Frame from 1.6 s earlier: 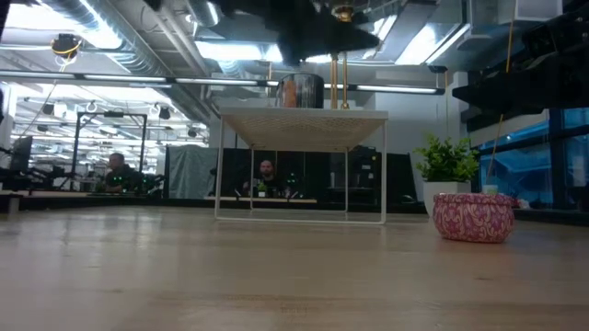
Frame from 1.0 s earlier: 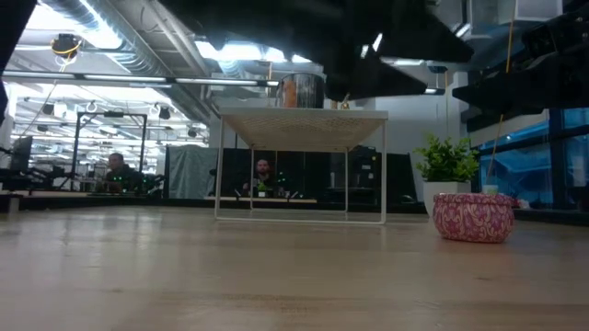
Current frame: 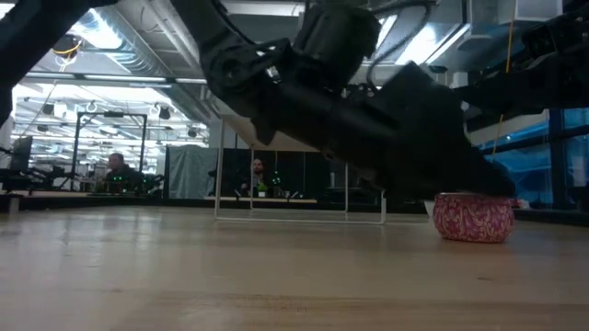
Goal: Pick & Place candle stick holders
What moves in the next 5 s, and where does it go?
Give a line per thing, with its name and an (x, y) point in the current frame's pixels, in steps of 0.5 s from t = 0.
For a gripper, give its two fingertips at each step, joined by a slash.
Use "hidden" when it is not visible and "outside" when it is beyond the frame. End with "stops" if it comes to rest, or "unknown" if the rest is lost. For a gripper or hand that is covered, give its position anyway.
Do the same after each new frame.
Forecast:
pink patterned candle holder: (473, 217) (468, 217) (463, 217) (464, 217) (445, 167) (390, 67) (534, 168) hidden (585, 209) (576, 211) (566, 212)
robot's left gripper: (459, 195)/(506, 187) (433, 225)/(484, 225) (442, 213)/(491, 213) (444, 225)/(475, 228) (436, 185)/(455, 184) (359, 94)/(363, 80) (271, 62)/(271, 57) (263, 73)/(263, 71) (230, 77)/(230, 76) (198, 45)/(198, 44) (188, 57)/(189, 56)
robot's right gripper: (473, 88)/(453, 95) (473, 88)/(453, 95) (473, 88)/(453, 95) (473, 88)/(453, 95) (473, 88)/(453, 95) (473, 88)/(453, 95) (473, 88)/(453, 95) (473, 88)/(453, 95) (473, 88)/(453, 95) (477, 77)/(454, 87) (469, 44)/(452, 69)

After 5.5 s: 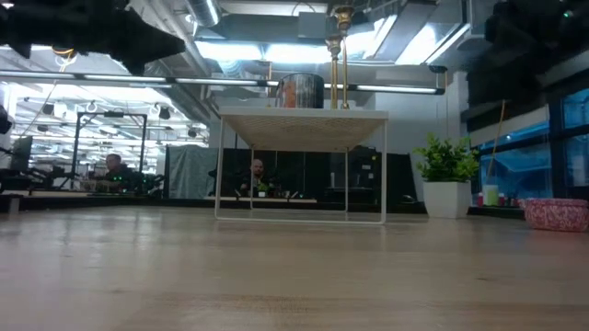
pink patterned candle holder: (557, 214) (557, 214) (557, 214) (557, 214) (557, 214) (558, 214) (567, 214) (571, 213) (546, 210) (508, 208) (487, 207)
robot's left gripper: (186, 47)/(185, 44) (171, 60)/(170, 57) (171, 62)/(170, 59) (171, 68)/(170, 66) (170, 66)/(168, 63) (169, 64)/(167, 61) (169, 63)/(167, 60) (169, 55)/(167, 51) (168, 53)/(166, 48) (166, 33)/(163, 29) (176, 43)/(162, 27)
robot's right gripper: (467, 83)/(469, 104) (519, 136)/(534, 146) (537, 170)/(549, 169) (542, 175)/(560, 174) (552, 198)/(559, 188) (553, 219)/(562, 212) (552, 219)/(560, 216) (581, 219)/(576, 224) (524, 202)/(518, 217) (491, 211)/(481, 225) (466, 203)/(459, 218)

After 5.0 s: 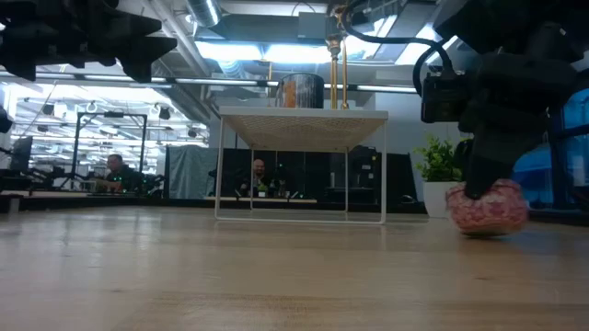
pink patterned candle holder: (487, 207) (445, 189) (404, 172) (367, 152) (350, 128) (349, 118) (346, 106) (301, 104) (256, 97) (228, 84) (245, 94)
robot's left gripper: (176, 43)/(162, 27) (188, 55)/(172, 44) (196, 49)/(176, 49) (219, 78)/(189, 84) (309, 103)/(285, 143) (342, 96)/(325, 140) (348, 97)/(339, 119) (322, 100)/(314, 121) (227, 56)/(223, 75) (231, 77)/(230, 95) (248, 93)/(244, 109)
robot's right gripper: (466, 203)/(459, 218) (421, 183)/(413, 199) (378, 172)/(369, 192) (340, 124)/(339, 157) (327, 99)/(326, 139) (326, 88)/(325, 133) (316, 62)/(317, 118) (304, 65)/(310, 117) (311, 52)/(311, 106) (331, 18)/(317, 79) outside

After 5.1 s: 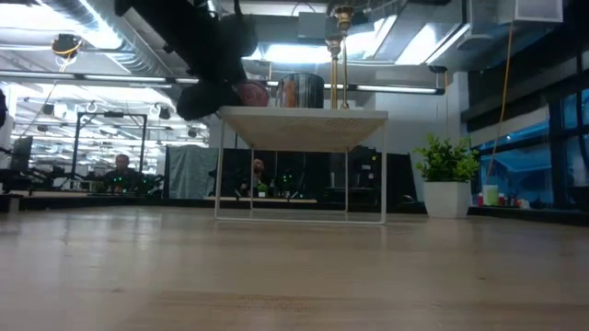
pink patterned candle holder: (248, 96) (256, 98) (263, 100) (268, 100) stops
robot's left gripper: (250, 94)/(246, 110) (260, 96)/(257, 114) (264, 98)/(264, 116) (264, 89)/(264, 112) (268, 90)/(271, 108) (256, 55)/(263, 63) (208, 13)/(205, 6) (152, 12)/outside (144, 63)/(153, 58) (161, 56)/(150, 47) (163, 78)/(148, 71)
robot's right gripper: outside outside outside outside outside outside outside/(468, 24) (453, 69)/(435, 81) (437, 86)/(432, 91) (451, 74)/(434, 83) (462, 83)/(438, 96)

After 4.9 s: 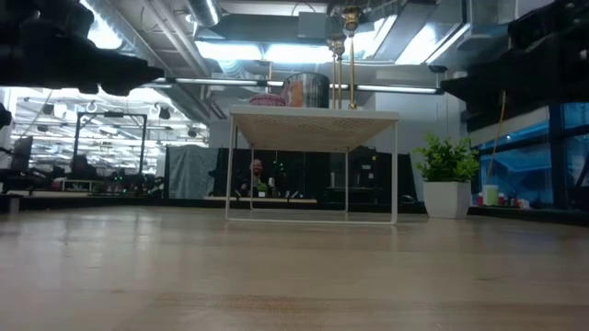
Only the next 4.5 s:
robot's left gripper: (163, 73)/(147, 66) (163, 81)/(149, 75) (163, 83)/(149, 76) (163, 86)/(149, 79) (165, 94)/(150, 88) stops
robot's right gripper: (466, 73)/(440, 87) (468, 83)/(445, 95) (486, 83)/(462, 91) (474, 84)/(454, 91) (474, 100)/(452, 105) stops

